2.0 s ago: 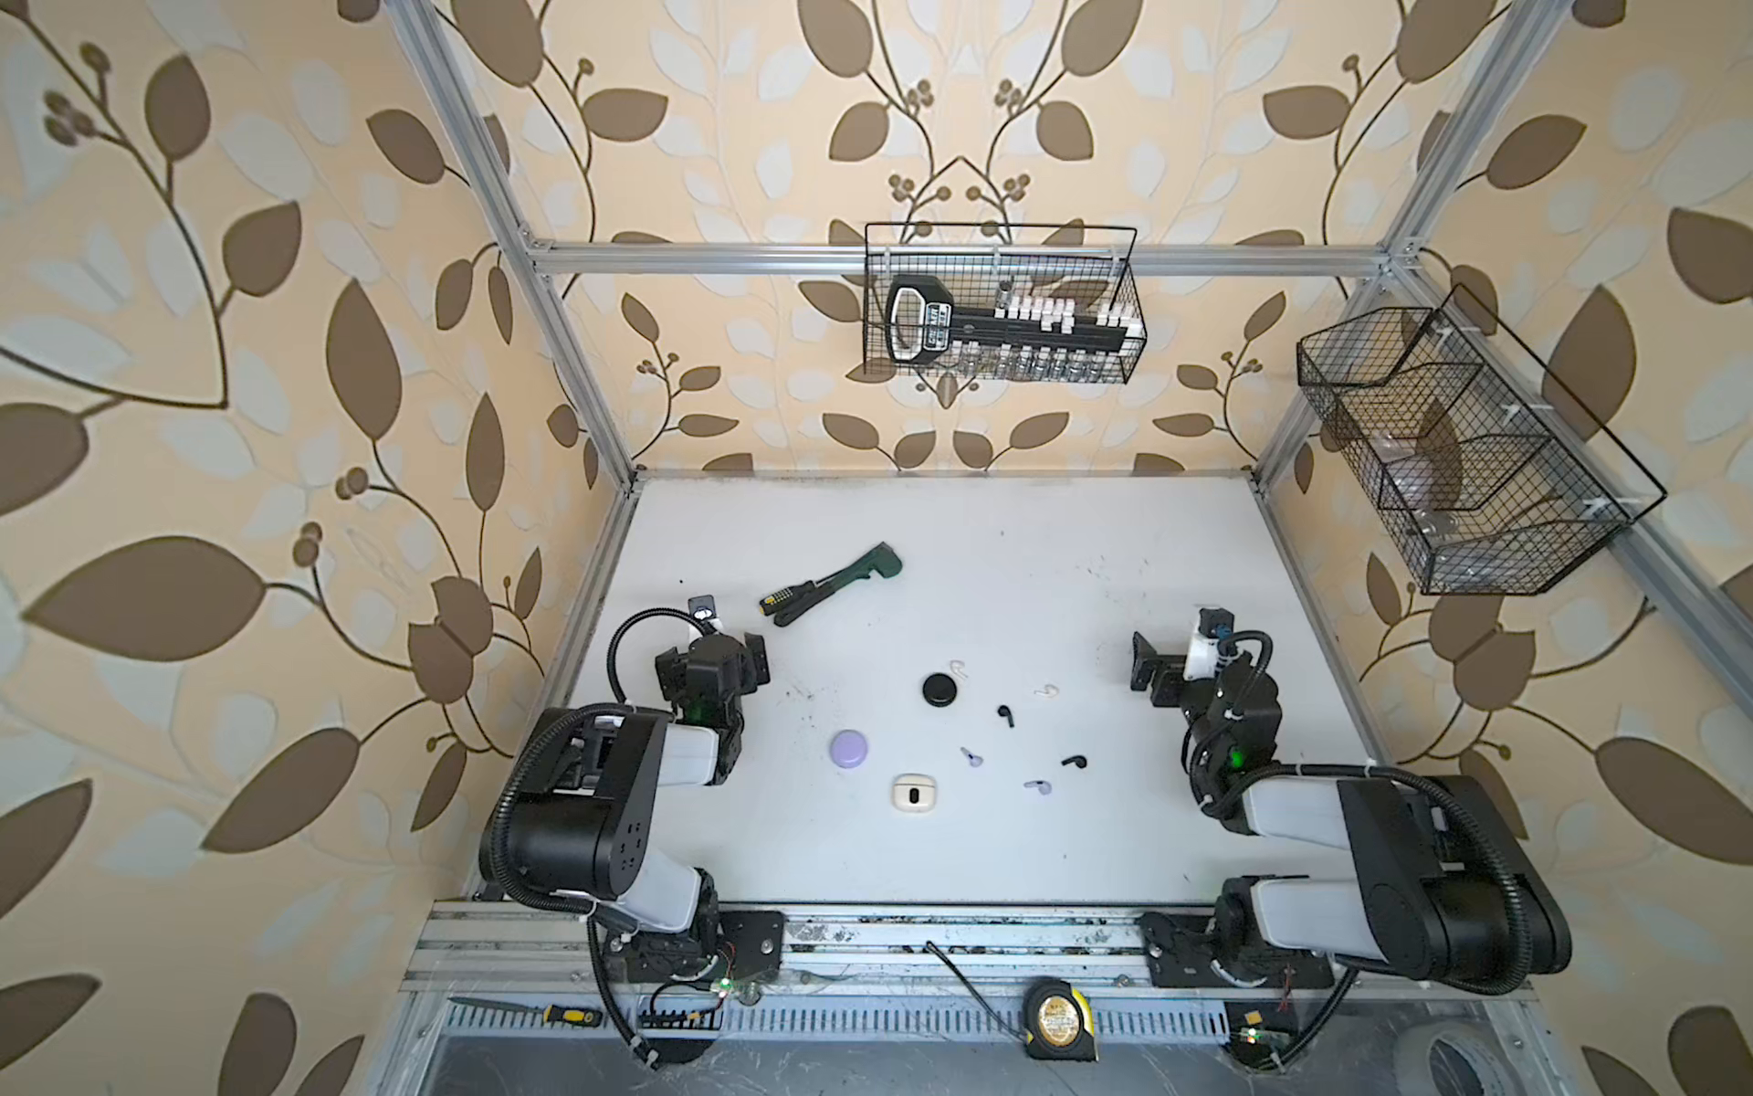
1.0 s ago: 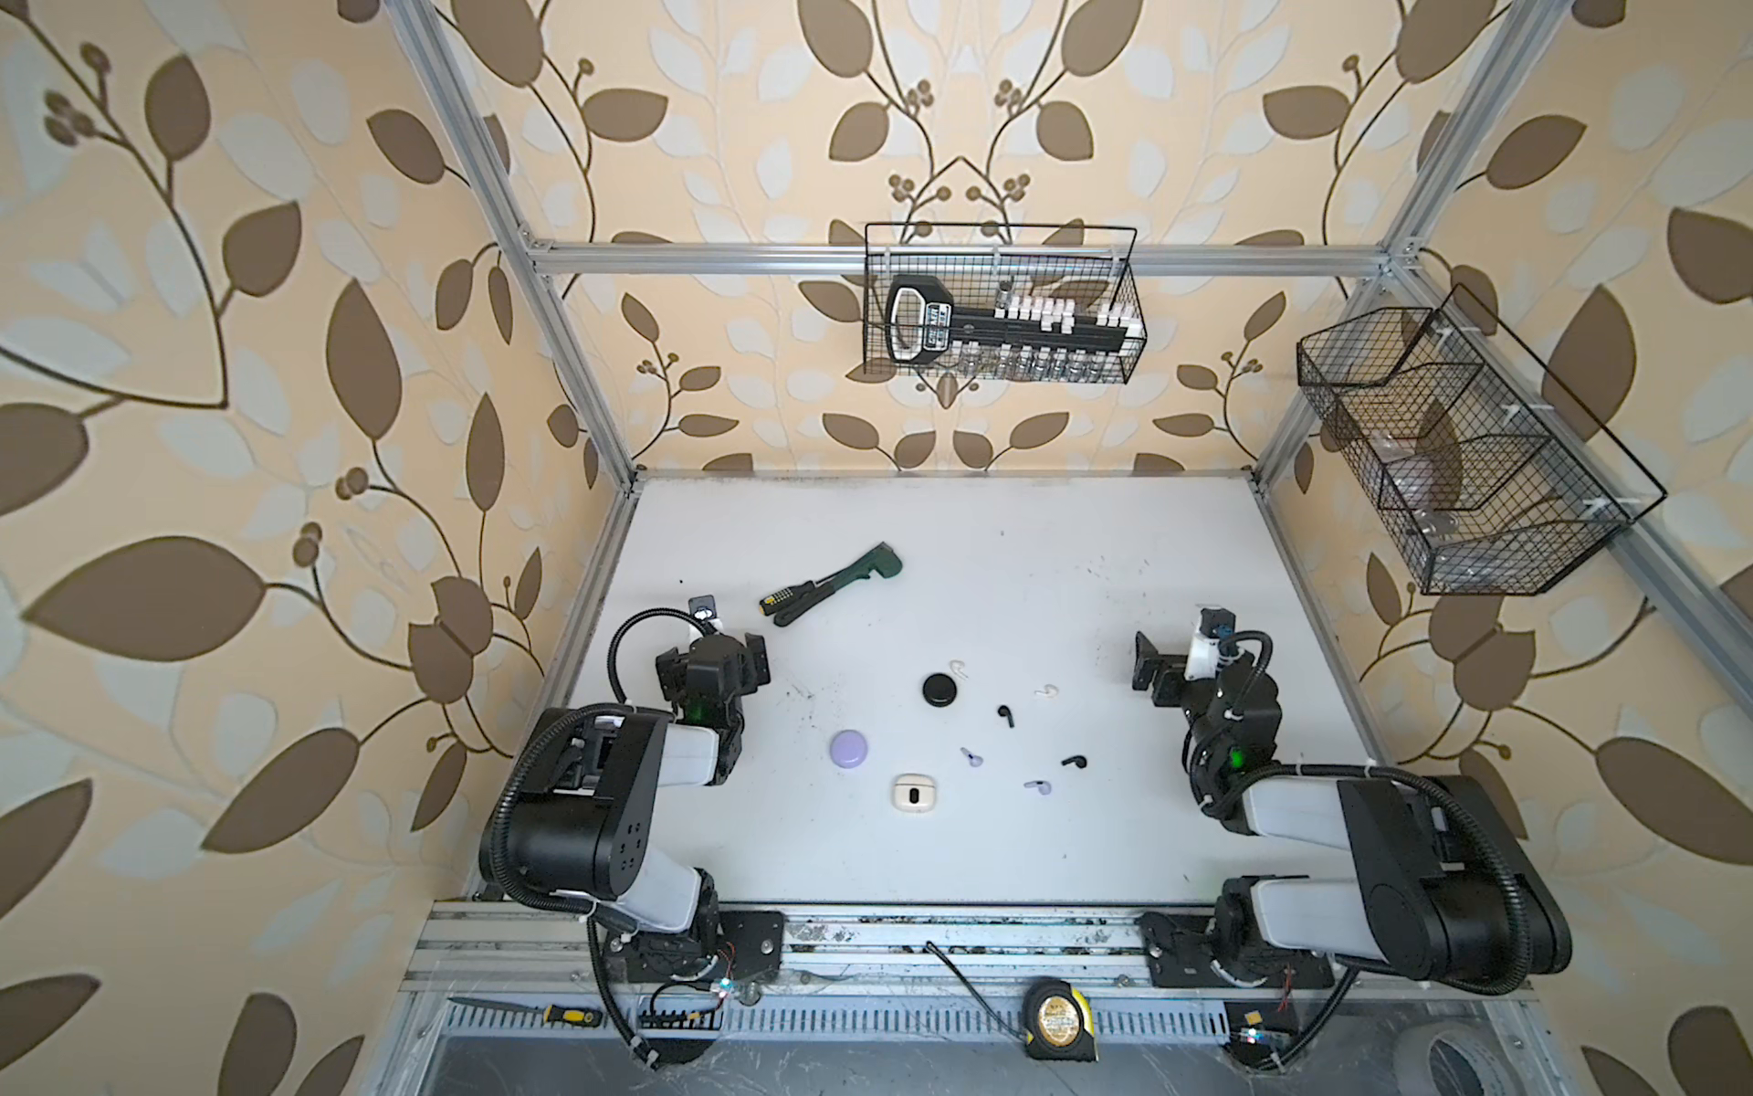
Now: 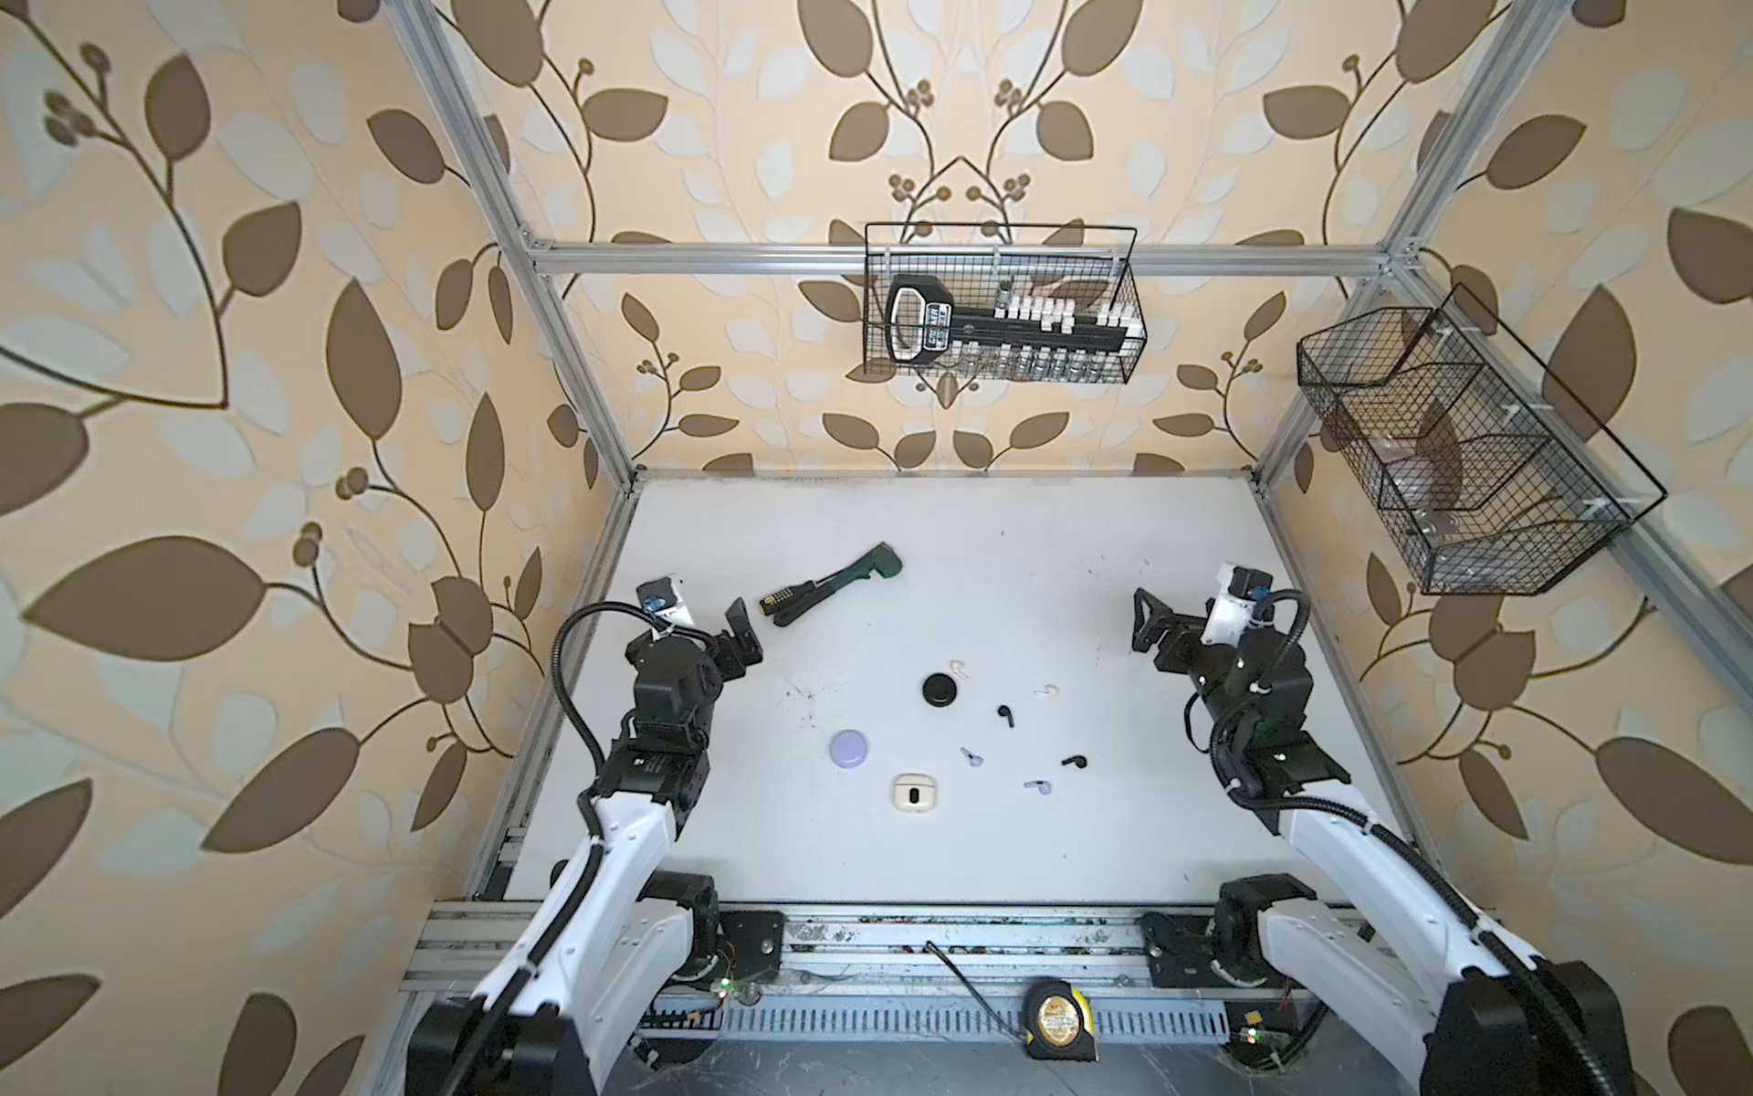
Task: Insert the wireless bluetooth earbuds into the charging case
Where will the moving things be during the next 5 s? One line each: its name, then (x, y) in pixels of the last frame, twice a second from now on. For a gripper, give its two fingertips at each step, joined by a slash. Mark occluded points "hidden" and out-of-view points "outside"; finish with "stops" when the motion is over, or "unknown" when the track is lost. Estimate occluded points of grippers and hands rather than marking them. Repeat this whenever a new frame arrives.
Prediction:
robot's left gripper: (667, 623)/(738, 603) (692, 690)/(741, 638) (757, 698)/(797, 654) (749, 681)/(792, 645) stops
robot's right gripper: (1139, 592)/(1205, 602) (1126, 621)/(1167, 629) (983, 737)/(1027, 702) (919, 806)/(969, 761) (887, 824)/(937, 776) (876, 822)/(926, 774) (874, 820)/(924, 772) (867, 843)/(914, 795) (875, 834)/(920, 790) (883, 829)/(923, 788) (891, 815)/(915, 790)

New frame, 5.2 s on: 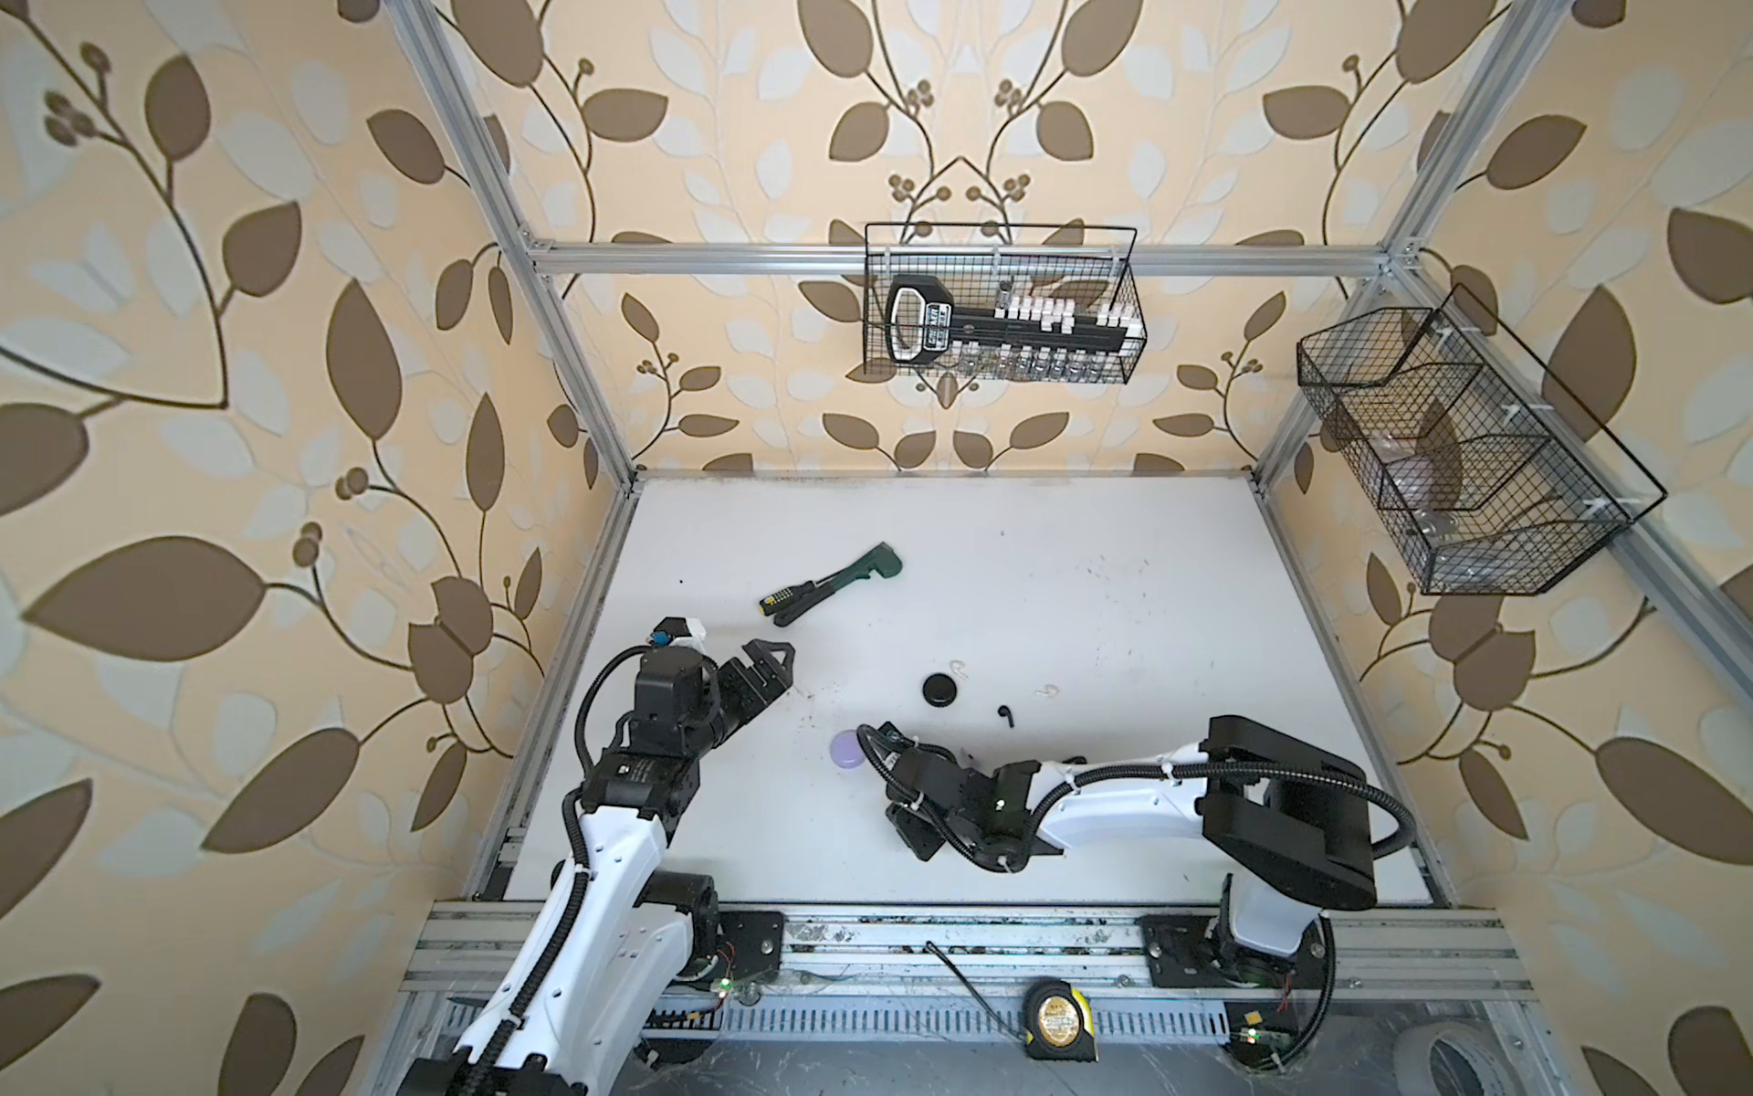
cream earbud charging case: hidden hidden hidden (945, 739) (939, 718) (934, 708) (929, 704) (929, 704) (937, 704) stops
robot's left gripper: (744, 688)/(790, 649) (742, 678)/(791, 641) (761, 680)/(806, 648) (785, 681)/(823, 655) (869, 683)/(901, 688) (889, 694)/(918, 708) (916, 711)/(939, 729) (926, 712)/(941, 724) (933, 711)/(942, 720) stops
robot's right gripper: (891, 814)/(914, 791) (908, 796)/(932, 774) (927, 761)/(952, 738) (930, 727)/(953, 702) stops

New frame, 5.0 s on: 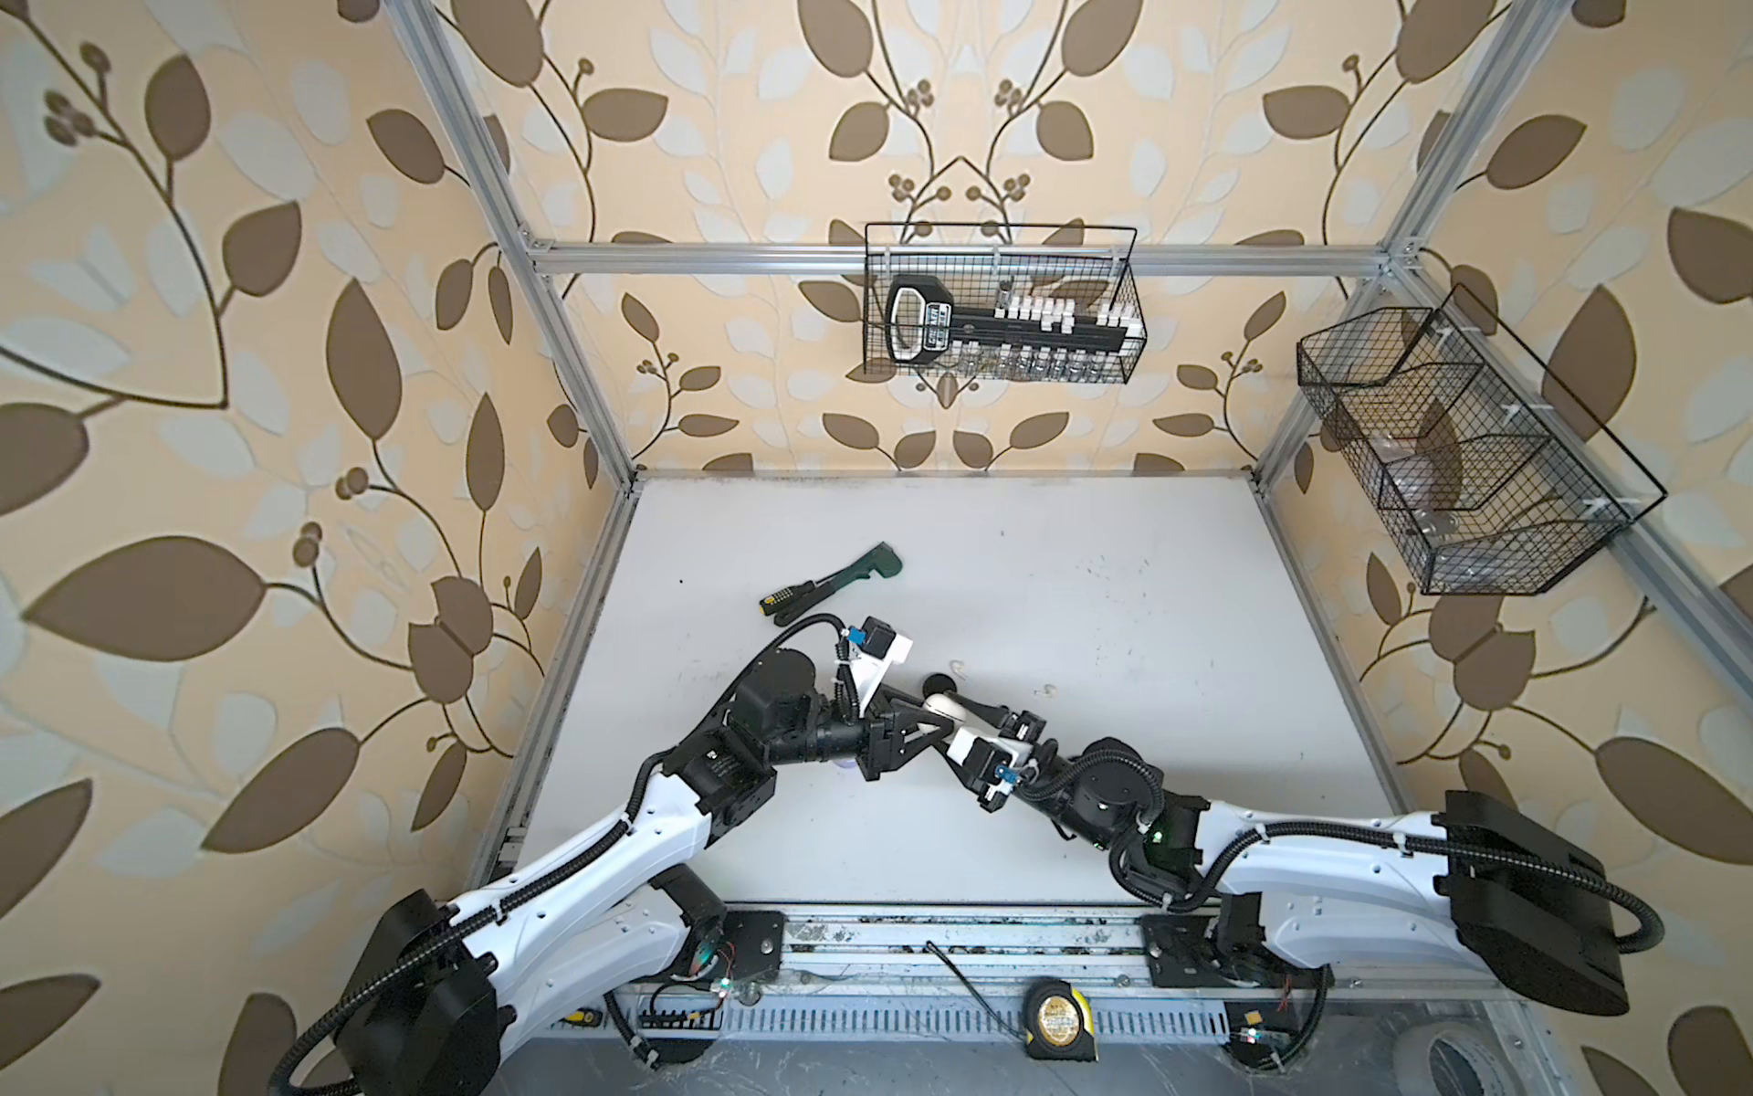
cream earbud charging case: (945, 710) (948, 710) (950, 680) (948, 689) (959, 736) (979, 770) (982, 787) (982, 786) (986, 771) stops
robot's left gripper: (944, 715)/(952, 727) (947, 717)/(955, 727) (947, 696)/(956, 705) (937, 703)/(946, 716) (962, 733)/(968, 751) (992, 777)/(992, 798) (994, 784)/(994, 805) (993, 786)/(993, 807) (990, 767)/(992, 788) stops
robot's right gripper: (928, 732)/(946, 698) (930, 733)/(948, 699) (952, 748)/(987, 684) (994, 737)/(1037, 671) (991, 767)/(1028, 707) (1003, 769)/(1039, 709) (995, 775)/(1029, 716) (993, 784)/(1022, 724) (988, 793)/(1011, 735) (993, 774)/(1012, 733) (1002, 751)/(1022, 716)

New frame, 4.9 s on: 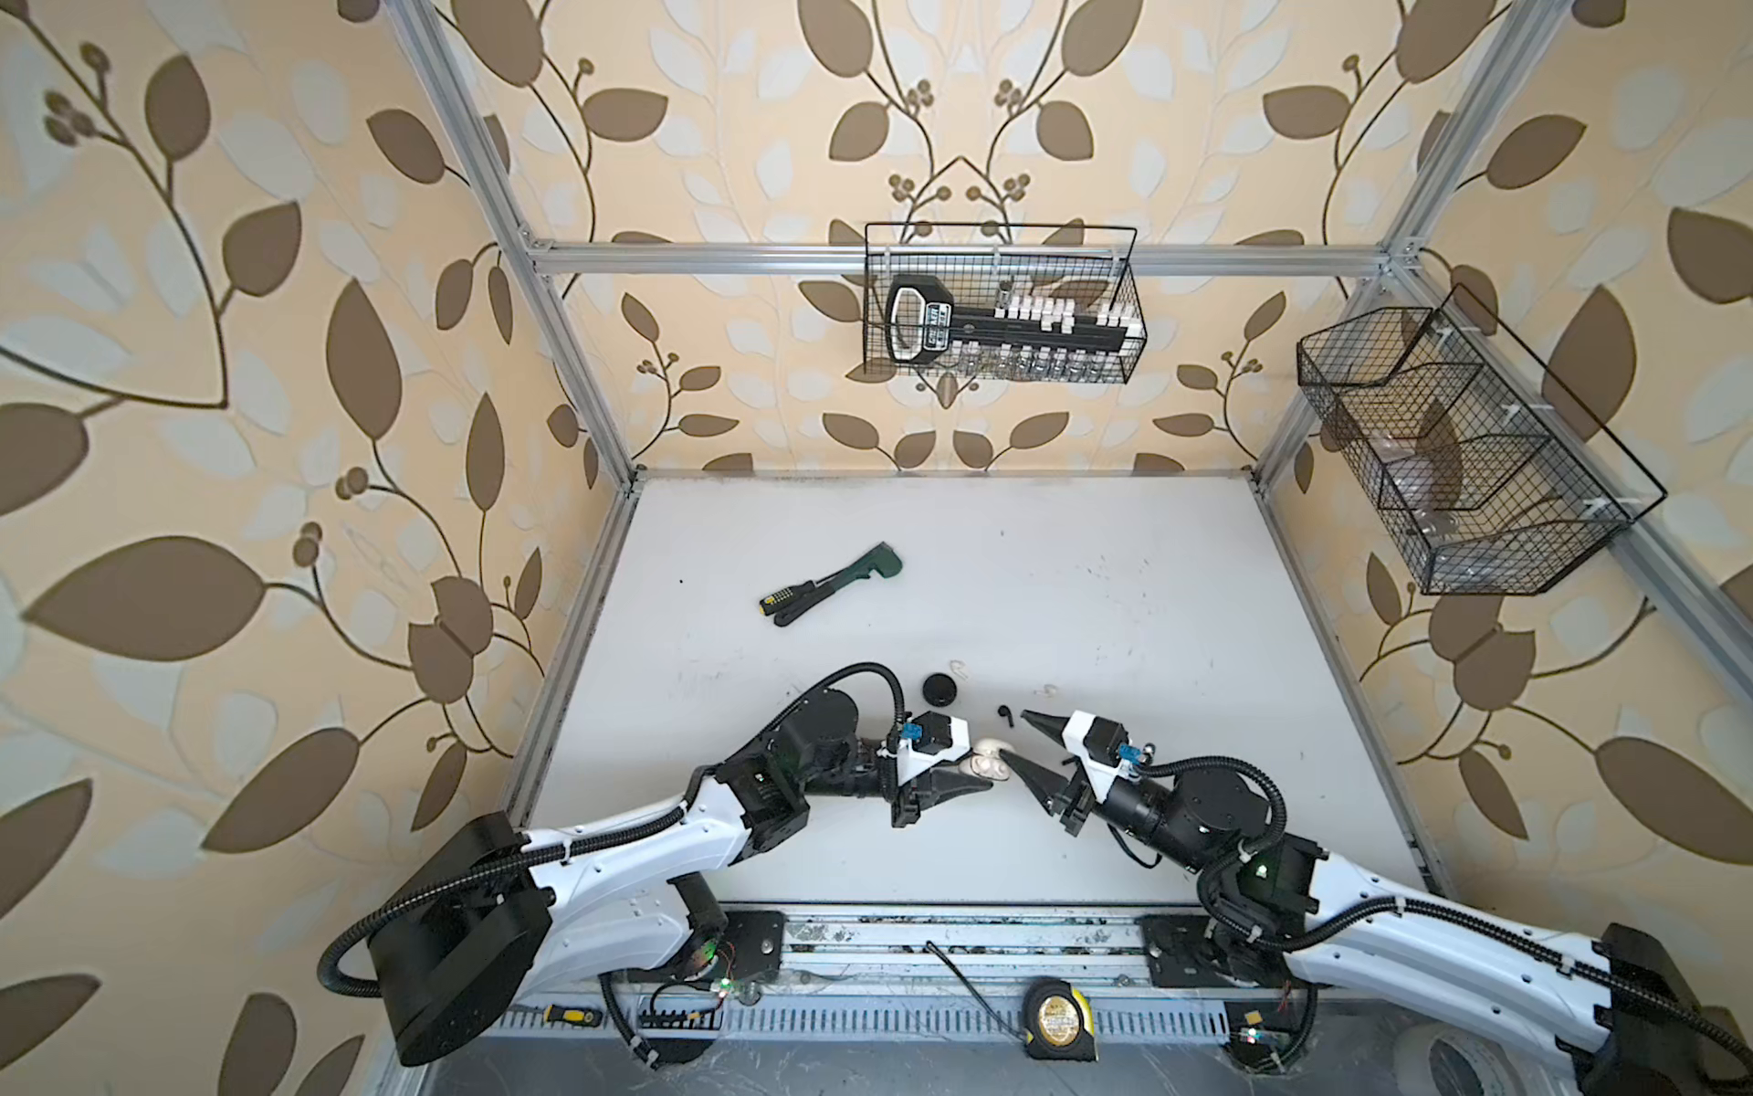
cream earbud charging case: (986, 759) (986, 761) (986, 762) (981, 750) (969, 729) (958, 716) (943, 705) (931, 696) stops
robot's left gripper: (988, 763)/(990, 784) (984, 763)/(986, 783) (985, 766)/(988, 787) (985, 759)/(988, 779) (970, 734)/(976, 751) (962, 721)/(970, 737) (937, 705)/(947, 718) stops
robot's right gripper: (1001, 752)/(1022, 716) (1005, 745)/(1028, 711) (1013, 735)/(1047, 697) (1027, 713)/(1086, 676) (1060, 638)/(1128, 643) (1028, 642)/(1089, 642) (968, 631)/(1010, 627) (947, 656)/(986, 648) (947, 670)/(980, 662) (967, 664)/(988, 660) (968, 663)/(987, 659)

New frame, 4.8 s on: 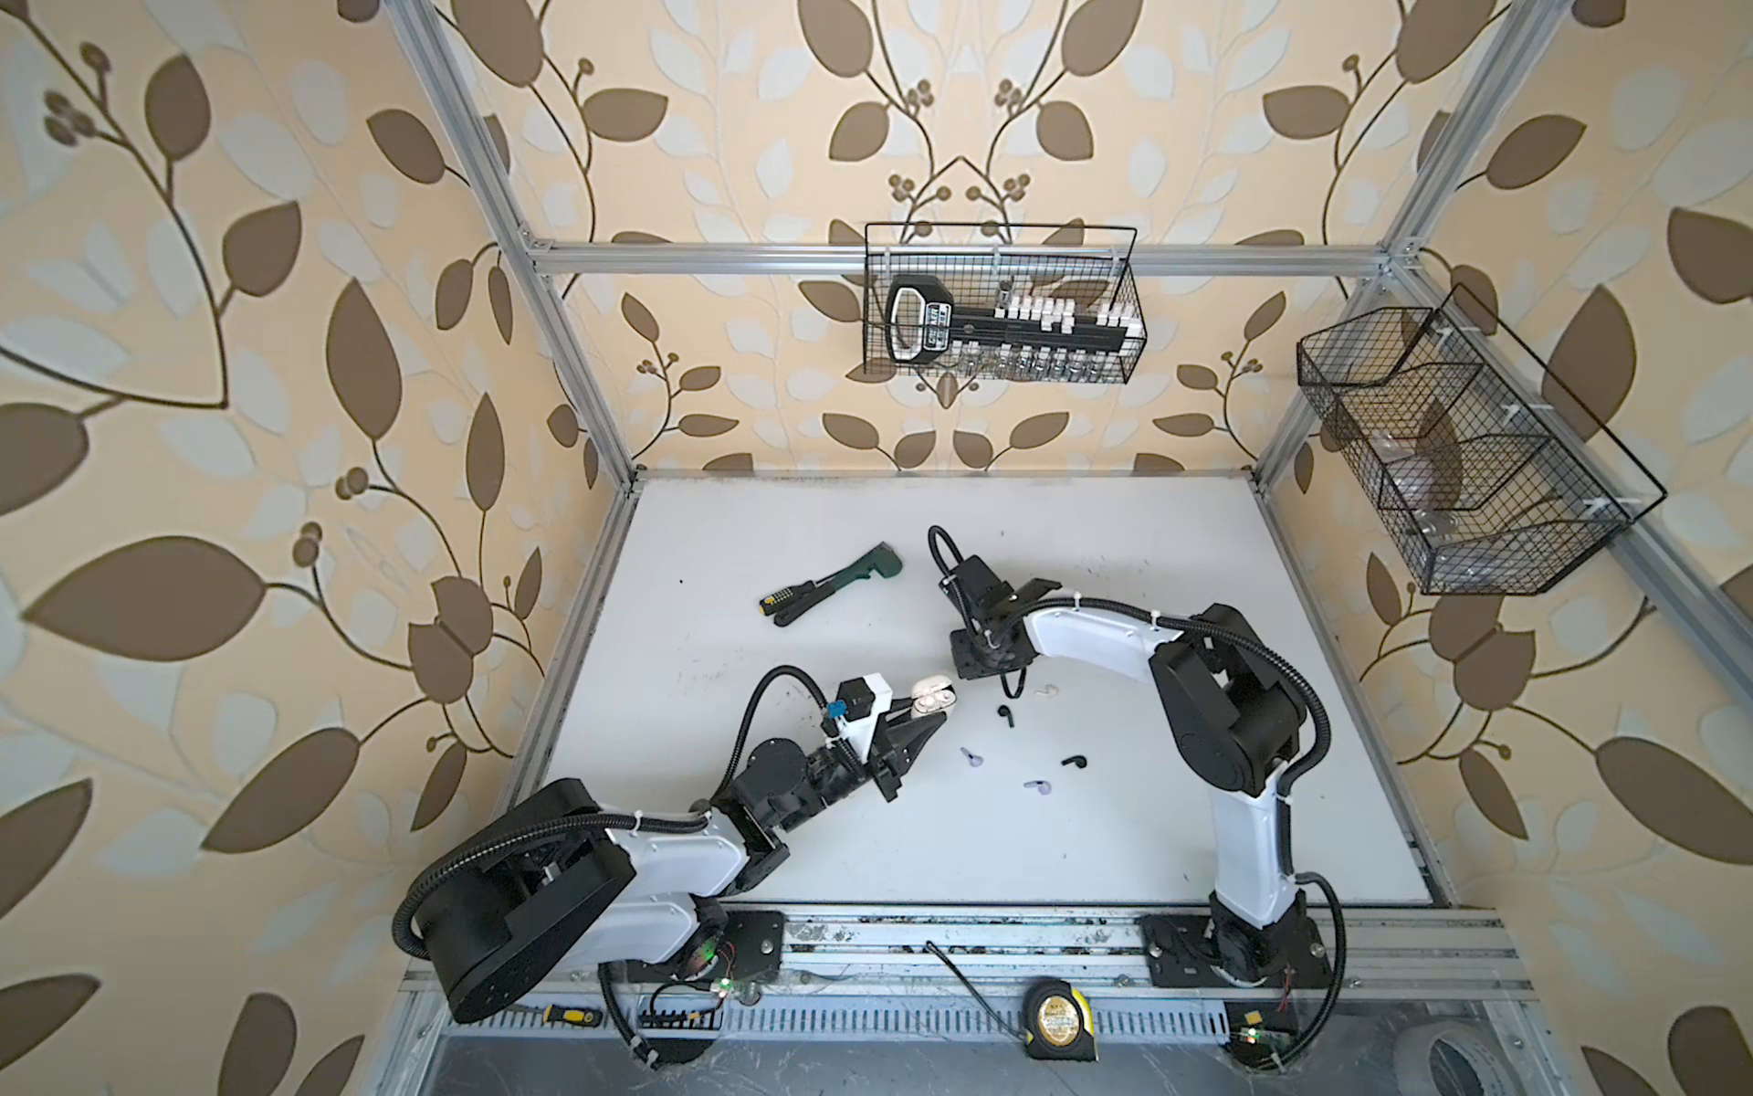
cream earbud charging case: (931, 693) (934, 695) (930, 692) (913, 670) (933, 659) (959, 664) (971, 668) (970, 669) (930, 655) (895, 641) (882, 636)
cream earbud: hidden hidden hidden hidden hidden hidden hidden (959, 767) (950, 802) stops
robot's left gripper: (932, 700)/(942, 713) (933, 703)/(944, 717) (931, 700)/(941, 714) (909, 675)/(923, 682) (934, 665)/(947, 672) (963, 676)/(975, 686) (975, 679)/(985, 690) (977, 679)/(987, 690) (941, 662)/(953, 671) (888, 638)/(904, 642) (886, 638)/(901, 643)
robot's right gripper: (968, 663)/(988, 660) (969, 661)/(982, 659) (972, 662)/(985, 661) (992, 676)/(1003, 676) (1005, 659)/(1016, 660) (1008, 644)/(1021, 646) (1006, 652)/(1020, 655) (993, 653)/(1007, 658) (1022, 647)/(1045, 655) (967, 772)/(1005, 763) (981, 731)/(1050, 726)

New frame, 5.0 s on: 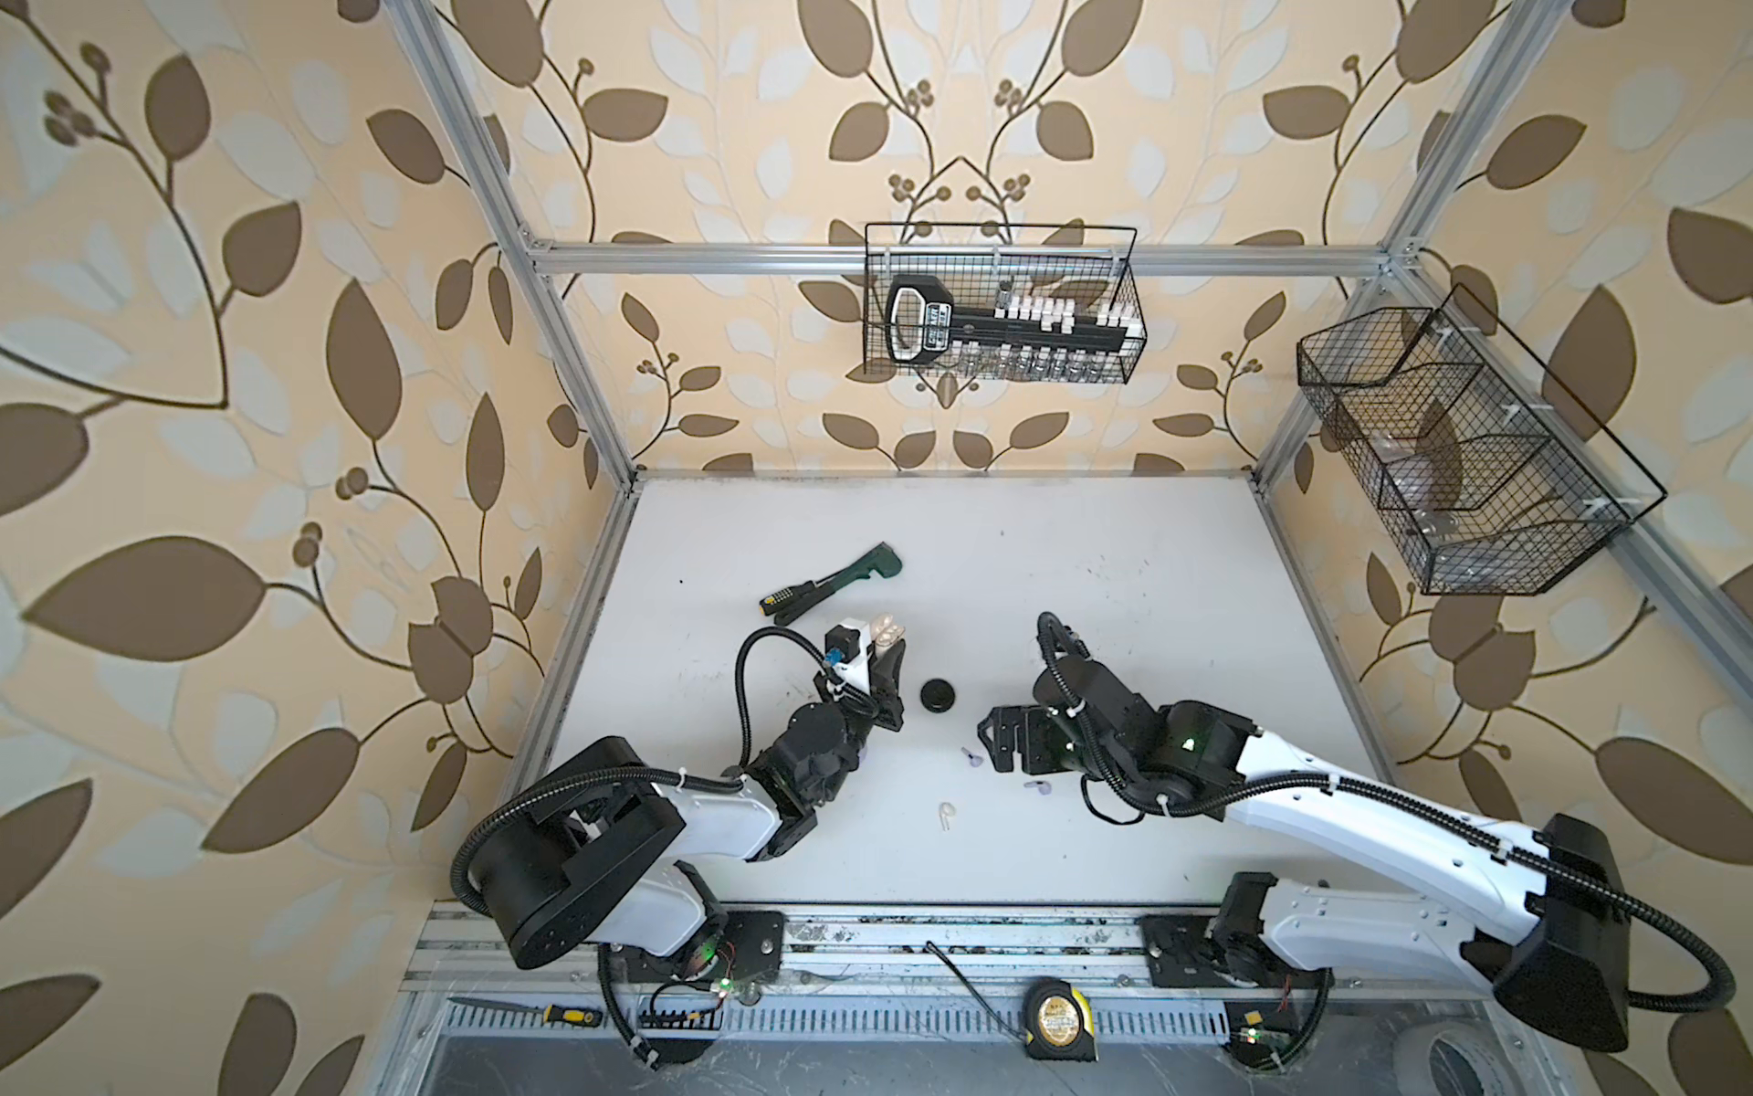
cream earbud charging case: (882, 636) (876, 638) (874, 638) (872, 638) (871, 638) (871, 638) (874, 638) (878, 638) (896, 645) (921, 653) (957, 662)
robot's left gripper: (886, 638)/(901, 643) (882, 637)/(897, 641) (873, 640)/(888, 643) (873, 640)/(888, 643) (871, 639)/(887, 643) (871, 639)/(887, 643) (871, 640)/(887, 643) (876, 641)/(891, 644) (898, 645)/(913, 650) (922, 659)/(935, 666) (961, 669)/(972, 679)
robot's right gripper: (981, 731)/(1050, 726) (963, 767)/(1023, 750) (944, 798)/(989, 780) (938, 814)/(971, 800) (933, 816)/(958, 806) (935, 817)/(951, 810) (936, 814)/(947, 811) (952, 812)/(961, 811) (968, 778)/(976, 778) (991, 732)/(998, 734) (1019, 671)/(1026, 674)

